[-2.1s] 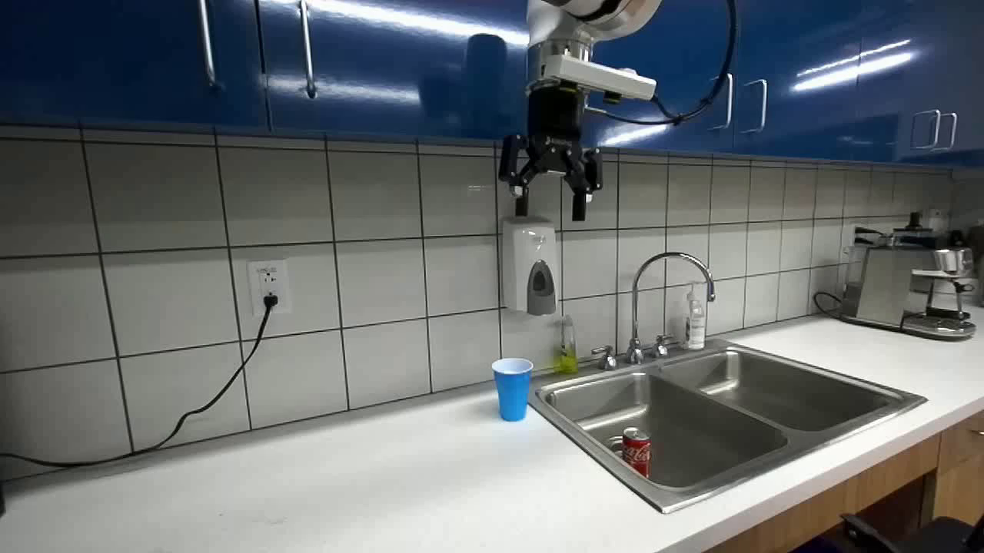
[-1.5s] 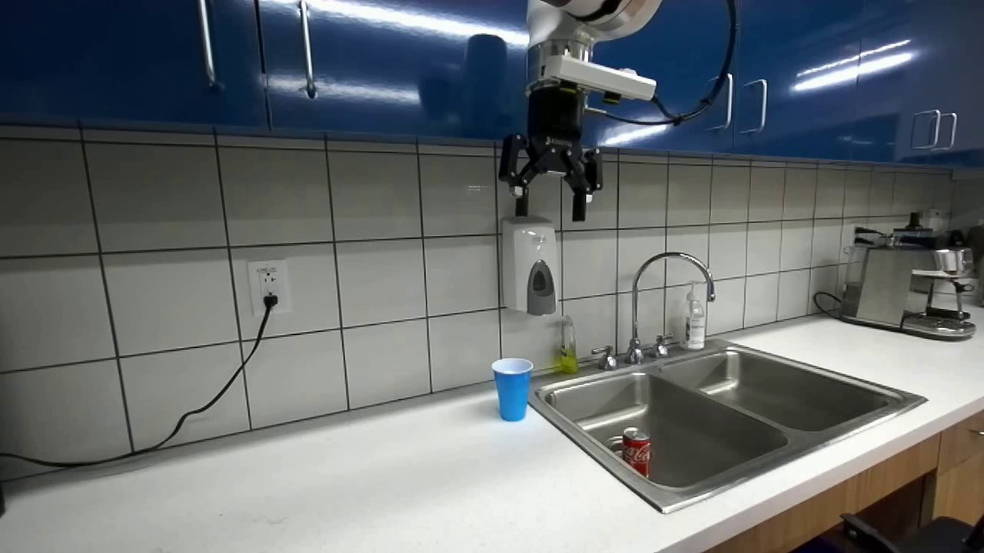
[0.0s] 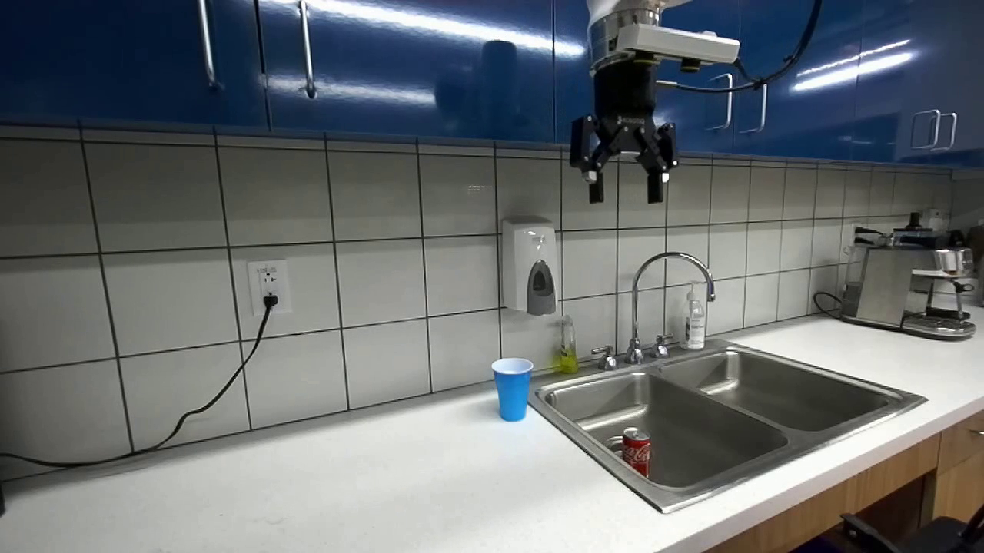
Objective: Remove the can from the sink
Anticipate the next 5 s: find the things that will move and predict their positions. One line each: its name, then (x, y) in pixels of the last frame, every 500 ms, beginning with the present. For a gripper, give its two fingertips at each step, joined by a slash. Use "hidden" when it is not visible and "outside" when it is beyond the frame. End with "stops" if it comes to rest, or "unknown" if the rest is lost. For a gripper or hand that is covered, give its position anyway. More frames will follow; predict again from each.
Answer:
gripper: (651, 203)/(600, 203) (686, 235)/(633, 236) (699, 286)/(645, 287) (695, 333)/(643, 335) (678, 366)/(628, 368) (678, 385)/(632, 389) (680, 397)/(635, 401) (678, 397)/(634, 400) (679, 404)/(635, 408) (679, 420)/(636, 424) (673, 430)/(631, 434)

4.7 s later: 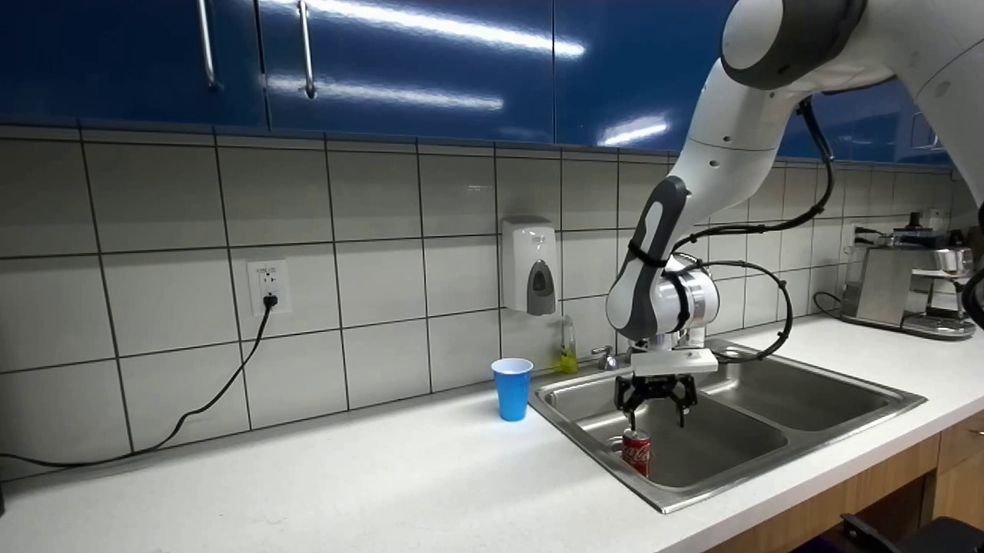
red Coca-Cola can: (637, 455) (637, 455) (637, 455) (637, 455) (637, 455) (638, 454) (640, 453) (638, 450) (633, 438) (633, 422) (638, 406)
gripper: (678, 424)/(635, 428) (670, 431)/(628, 436) (661, 436)/(620, 440) (662, 444)/(622, 448) (657, 445)/(618, 449) (654, 445)/(615, 449) (651, 451)/(625, 454) (652, 451)/(626, 454) (643, 433)/(617, 436) (645, 418)/(620, 421) (651, 402)/(625, 404)

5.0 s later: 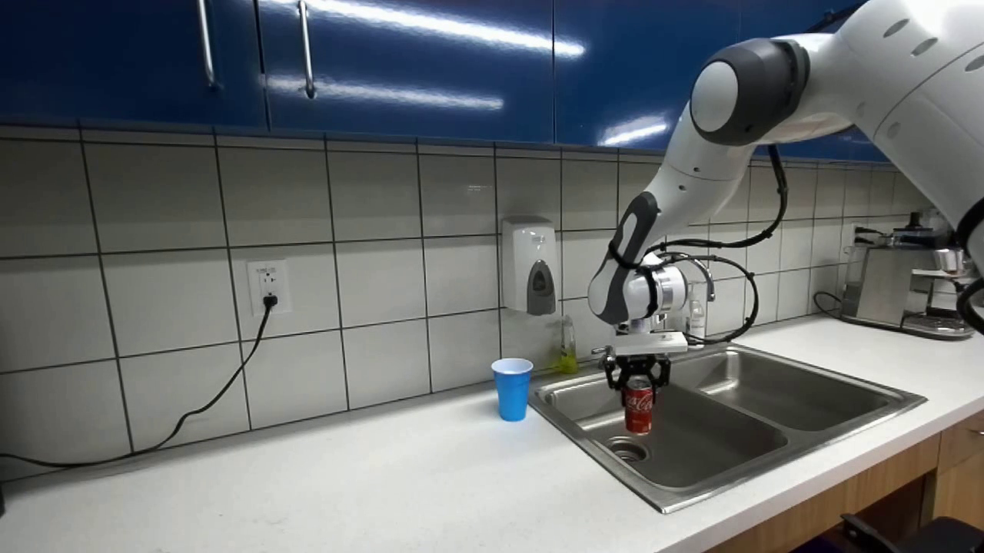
red Coca-Cola can: (638, 406) (647, 397) (651, 396) (633, 402) (610, 411) (592, 422) (572, 435) (566, 444) (562, 453) (566, 457) (570, 458)
gripper: (651, 402)/(625, 404) (659, 394)/(632, 396) (665, 393)/(637, 396) (645, 397)/(619, 402) (620, 402)/(595, 408) (600, 416)/(576, 423) (580, 425)/(556, 432) (571, 435)/(547, 443) (570, 443)/(546, 451) stops

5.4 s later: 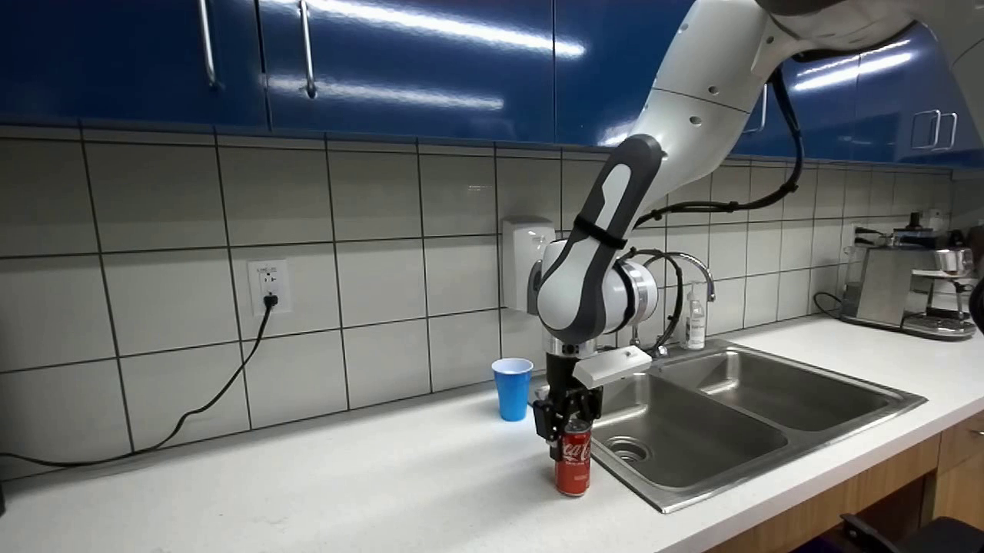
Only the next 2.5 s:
gripper: (580, 444)/(558, 457) (586, 437)/(553, 455) (585, 427)/(552, 445) (583, 409)/(549, 425) (601, 389)/(566, 403) (638, 374)/(601, 386)

